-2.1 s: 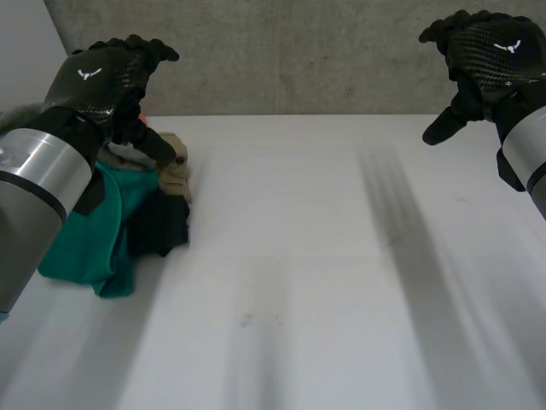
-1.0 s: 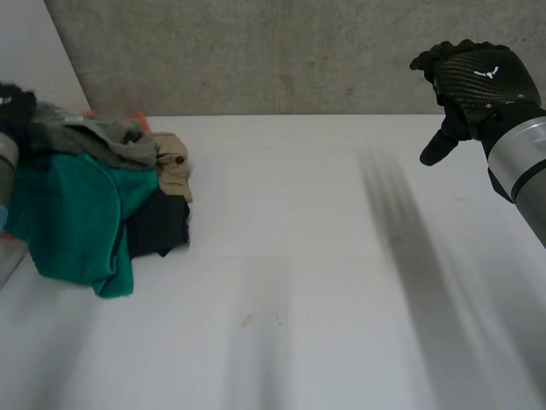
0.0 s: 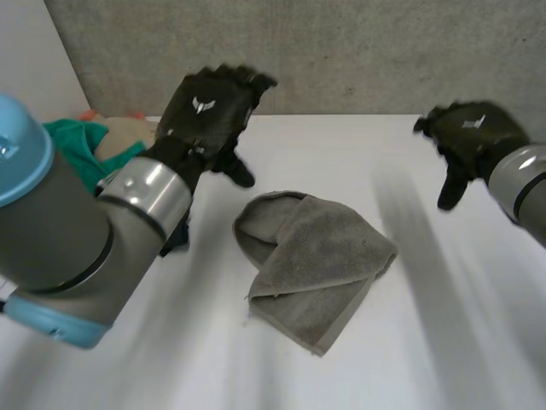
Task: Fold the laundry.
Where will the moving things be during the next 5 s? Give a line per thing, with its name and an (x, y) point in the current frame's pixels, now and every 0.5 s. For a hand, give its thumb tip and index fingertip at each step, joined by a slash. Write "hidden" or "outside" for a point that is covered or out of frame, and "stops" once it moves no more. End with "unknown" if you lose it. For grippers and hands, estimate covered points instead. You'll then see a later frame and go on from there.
grey towel: (314, 268) (314, 268) (339, 231) (366, 200) (349, 239) (342, 231) (334, 224) (358, 175) (328, 155) (340, 231) (340, 231)
left robot hand: (250, 183)/(275, 83) (261, 283)/(276, 211) (256, 228)/(262, 189) (243, 166)/(253, 132) (240, 195)/(253, 163) (229, 188)/(243, 155) (218, 181)/(234, 147) (224, 115)/(235, 85) (219, 181)/(239, 155) (239, 237)/(254, 214) (241, 226)/(257, 205)
right robot hand: (444, 206)/(415, 129) (412, 263)/(387, 197) (410, 224)/(396, 173) (427, 148)/(405, 102) (400, 184)/(366, 120) (436, 186)/(412, 141) (472, 188)/(458, 162) (499, 115)/(486, 85) (473, 175)/(455, 149) (472, 268)/(450, 218) (492, 328)/(467, 295)

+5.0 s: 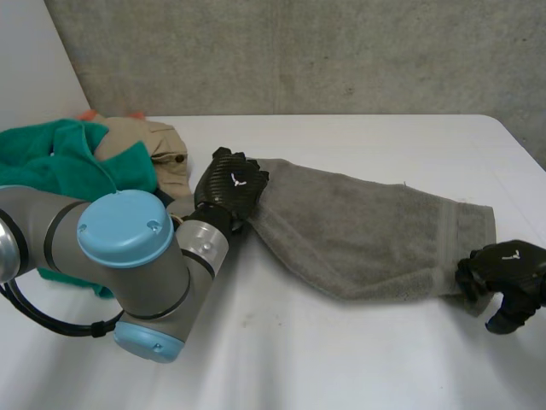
grey towel: (340, 231) (340, 231) (341, 226) (347, 228) (353, 233) (360, 237) (361, 241) (362, 225) (355, 99) (349, 142) (363, 231)
left robot hand: (241, 226)/(257, 205) (239, 234)/(255, 212) (229, 258)/(245, 235) (219, 267)/(235, 241) (209, 271)/(226, 243) (200, 275)/(217, 245) (190, 273)/(210, 249) (156, 253)/(179, 221) (168, 53)/(181, 28) (178, 178)/(193, 152) (195, 251)/(214, 226)
right robot hand: (492, 328)/(467, 295) (455, 301)/(431, 266) (491, 262)/(475, 238) (510, 255)/(496, 235) (520, 258)/(506, 237) (531, 260)/(517, 240) (534, 267)/(522, 246) (544, 295)/(543, 266) outside (541, 170)/(528, 145) (542, 255)/(526, 232)

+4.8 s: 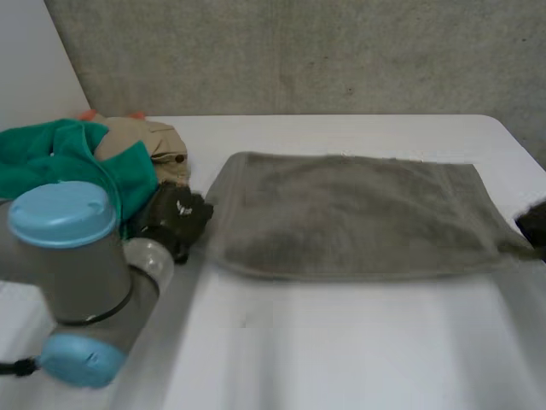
grey towel: (360, 218) (369, 252) (374, 238) (375, 236) (413, 242) (380, 242) (363, 243) (352, 242) (337, 244) stops
left robot hand: (183, 259)/(205, 232) (213, 239)/(229, 217) (230, 198)/(249, 154) (234, 217)/(253, 157) (227, 223)/(247, 157) (222, 227)/(243, 156) (228, 228)/(249, 155) (229, 232)/(251, 155) (264, 217)/(286, 134) (288, 270)/(305, 196) (287, 258)/(314, 179)
right robot hand: (541, 255)/(524, 234) (544, 254)/(528, 228) (527, 222)/(506, 171) (539, 271)/(521, 220) outside (316, 275)/(282, 239) (414, 258)/(381, 193) (382, 244)/(351, 205) (377, 235)/(357, 169) (365, 267)/(353, 203) (387, 286)/(377, 223)

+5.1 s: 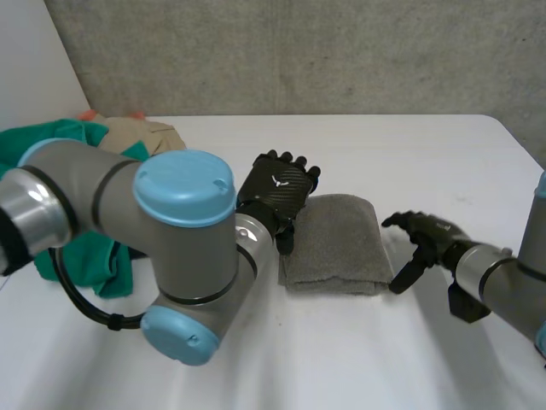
grey towel: (334, 244) (329, 237) (394, 194) (477, 174) (509, 177) stops
green towel: (73, 203) (73, 203) (73, 203) (73, 203) (73, 203) (75, 204) (97, 186) (214, 203) (348, 270) (349, 269) (331, 254)
left robot hand: (286, 251)/(316, 171) (282, 260)/(315, 178) (269, 249)/(299, 168) (271, 246)/(300, 169) (268, 234)/(295, 155) (174, 193)/(190, 122) (71, 143)/(76, 98) (183, 149)/(203, 92) (260, 259)/(291, 184) (227, 287)/(246, 245) (224, 210)/(236, 182)
right robot hand: (393, 289)/(384, 225) (340, 272)/(337, 217) (433, 186)/(429, 157) (511, 174)/(510, 151) (536, 178)/(537, 152) outside (439, 242)/(405, 170) (465, 239)/(438, 163) (471, 260)/(433, 188) (453, 296)/(407, 245) (402, 278)/(374, 230)

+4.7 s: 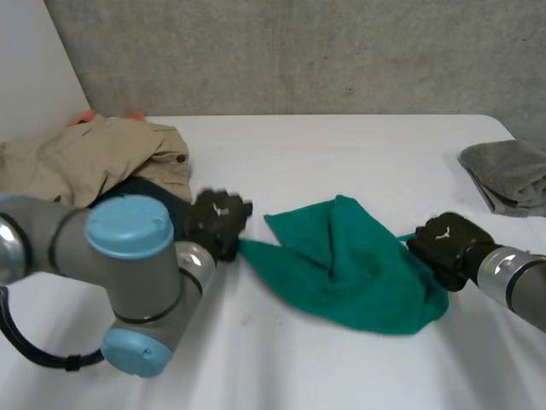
green towel: (350, 268) (318, 245) (286, 222) (333, 234) (361, 189) (355, 113) (336, 270) (317, 299) (317, 297) (325, 234) (337, 185)
left robot hand: (230, 256)/(242, 233) (220, 179)/(232, 149) (209, 102)/(222, 64) (208, 157)/(221, 128) (207, 172)/(220, 146) (205, 152)/(220, 120) (198, 261)/(218, 222) (177, 286)/(203, 216) (247, 286)/(271, 243) (275, 227)/(295, 200) (252, 200)/(273, 159)
right robot hand: (444, 284)/(410, 245) (374, 274)/(349, 220) (304, 264)/(288, 195) (385, 238)/(360, 188) (435, 190)/(404, 151) (429, 151)/(395, 110) (410, 275)/(365, 229) (382, 273)/(328, 213) (426, 254)/(391, 216) (448, 197)/(426, 167) (434, 186)/(411, 151)

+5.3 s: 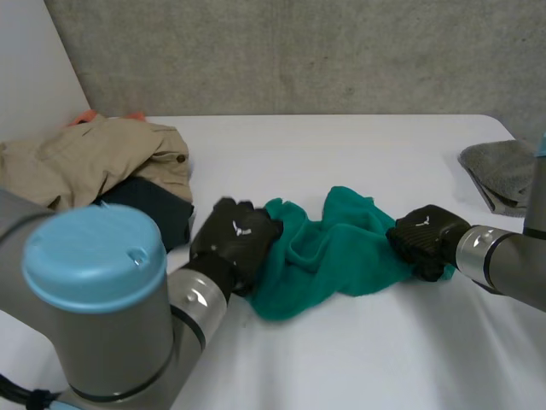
green towel: (337, 252) (331, 255) (325, 258) (311, 246) (294, 229) (319, 193) (312, 105) (303, 173) (328, 203) (324, 198) (328, 190)
left robot hand: (246, 290)/(278, 231) (252, 259)/(280, 214) (257, 227)/(282, 196) (230, 204)/(252, 176) (195, 184)/(215, 154) (155, 173)/(174, 142) (171, 53)/(185, 36) (210, 210)/(226, 180) (214, 202)/(231, 172) (218, 165)/(232, 133) (200, 158)/(211, 126)
right robot hand: (421, 273)/(394, 243) (433, 272)/(409, 242) (445, 271)/(423, 240) (455, 249)/(437, 221) (465, 221)/(450, 198) (522, 154)/(505, 130) outside (461, 213)/(443, 187) (439, 282)/(415, 225) (345, 257)/(342, 190) (436, 246)/(437, 214)

